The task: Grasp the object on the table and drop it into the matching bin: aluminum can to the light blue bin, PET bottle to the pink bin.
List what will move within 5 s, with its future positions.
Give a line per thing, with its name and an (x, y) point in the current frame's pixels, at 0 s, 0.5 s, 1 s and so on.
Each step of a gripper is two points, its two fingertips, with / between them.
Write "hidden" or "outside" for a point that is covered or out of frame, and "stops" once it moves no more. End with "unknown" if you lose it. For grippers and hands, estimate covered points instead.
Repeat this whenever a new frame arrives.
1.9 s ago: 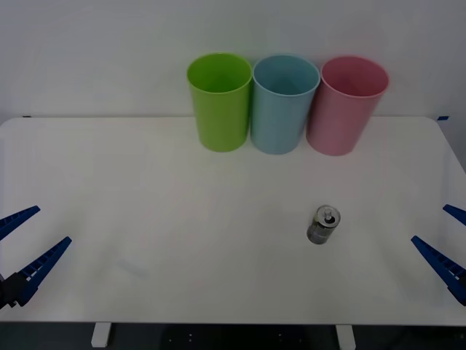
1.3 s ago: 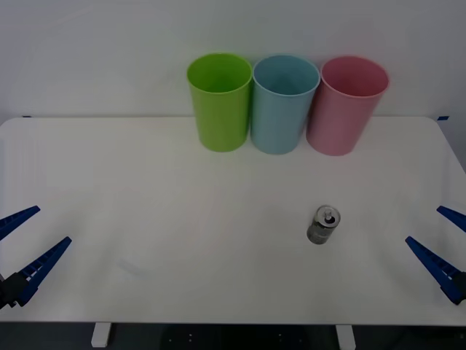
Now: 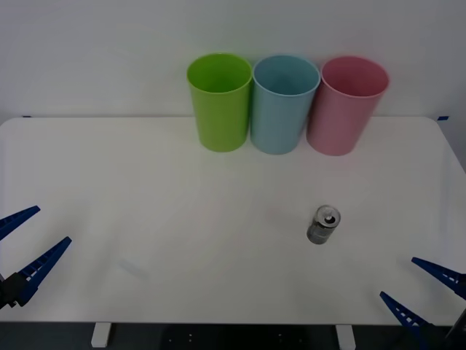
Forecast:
aluminum can: (323, 225) (323, 225) (323, 225) (323, 225) (323, 225) (323, 225) (323, 225) (323, 225) (321, 222) (320, 209) (323, 185)
robot's right gripper: (385, 293)/(413, 262) (361, 283)/(391, 254) (339, 267)/(369, 242) (324, 254)/(356, 233) (315, 244)/(347, 224) (304, 233)/(337, 215) (297, 225)/(331, 208) (299, 223)/(325, 209) (310, 215)/(312, 214) (307, 203)/(309, 202) (308, 179)/(311, 178)

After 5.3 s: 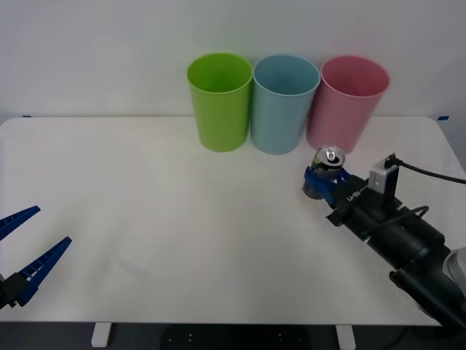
aluminum can: (324, 173) (331, 136) (340, 94) (335, 55) (322, 43) (300, 40) (289, 44) (284, 50) hidden hidden hidden
robot's right gripper: (311, 161)/(313, 160) (316, 124)/(319, 123) (323, 83)/(325, 82) (321, 47)/(323, 46) (310, 36)/(312, 35) (288, 35)/(290, 34) (278, 32)/(281, 32) (268, 34)/(289, 29) (259, 36)/(297, 27) (273, 50)/(309, 37) (292, 79)/(327, 61)

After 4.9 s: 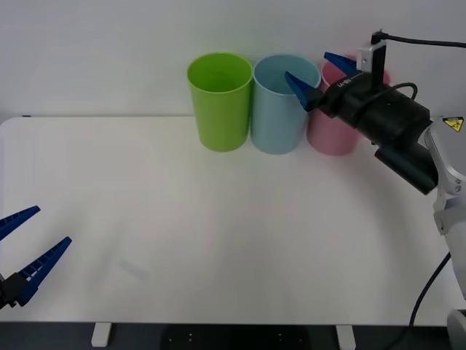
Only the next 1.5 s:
robot's right gripper: (287, 71)/(323, 55) (307, 106)/(341, 85) (329, 149)/(362, 120) (349, 188)/(379, 155)

